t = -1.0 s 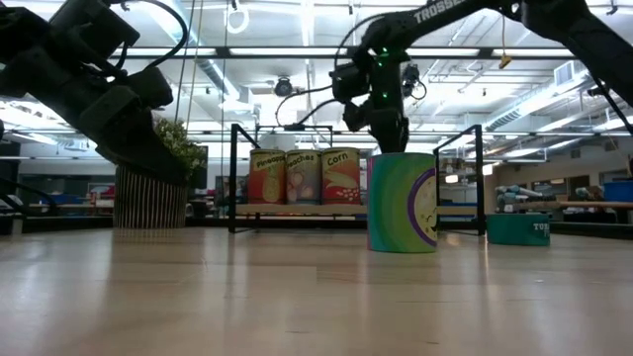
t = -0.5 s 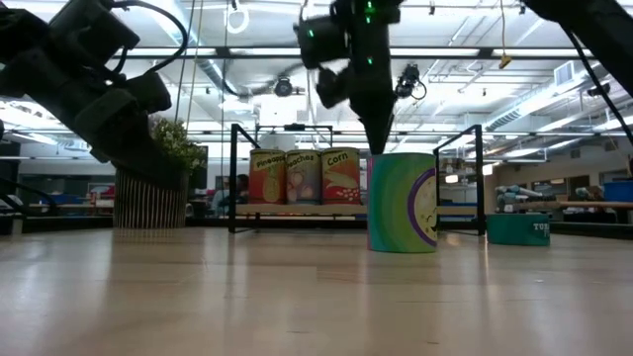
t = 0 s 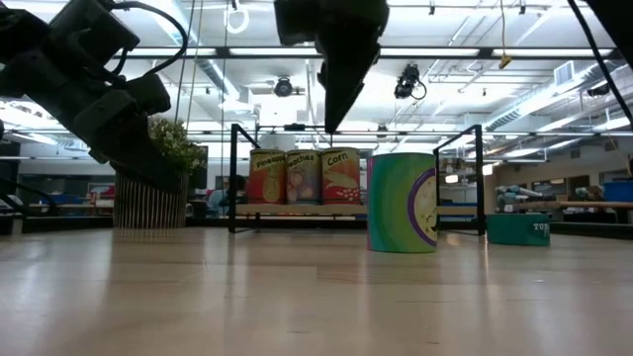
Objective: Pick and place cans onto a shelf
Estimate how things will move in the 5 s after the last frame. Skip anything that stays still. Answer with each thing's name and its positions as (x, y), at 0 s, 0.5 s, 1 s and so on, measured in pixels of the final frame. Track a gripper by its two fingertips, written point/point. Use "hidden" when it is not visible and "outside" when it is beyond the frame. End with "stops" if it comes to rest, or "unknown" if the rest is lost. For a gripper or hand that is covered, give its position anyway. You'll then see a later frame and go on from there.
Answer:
green can with colorful swirls: (403, 203) (404, 203) (408, 203) (403, 164) (384, 160) (383, 168) (382, 176) stops
teal tuna can: (518, 229) (518, 229) (518, 229) (518, 229) (518, 229) (518, 229) (518, 229) (518, 229) (519, 229) (520, 229) (454, 189)
robot's right gripper: (331, 121)/(330, 133) (356, 173)/(341, 170) (412, 214)/(391, 206) (409, 172)/(395, 168) (382, 165)/(382, 163) (378, 182)/(380, 182) (412, 165)/(413, 165) (432, 159)/(429, 156) (482, 208)/(466, 203) (530, 246)/(504, 232) (457, 203)/(451, 198)

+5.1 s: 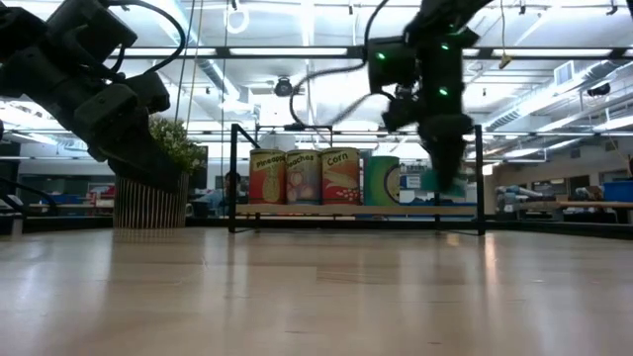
teal tuna can: (443, 182) (423, 181) (419, 196) stops
robot's left gripper: (179, 192)/(179, 179) (180, 191)/(178, 180) (181, 190)/(178, 181) (191, 150)/(183, 140) (190, 62)/(175, 32) (172, 69)/(162, 37) (168, 63)/(159, 33) (168, 64)/(157, 31) (169, 67)/(157, 24) stops
robot's right gripper: (447, 194)/(442, 189) (420, 189)/(422, 188) (416, 192)/(417, 189) (409, 140)/(414, 140) (405, 91)/(407, 107) (416, 70)/(414, 91) (449, 81)/(447, 107) (454, 73)/(453, 105) stops

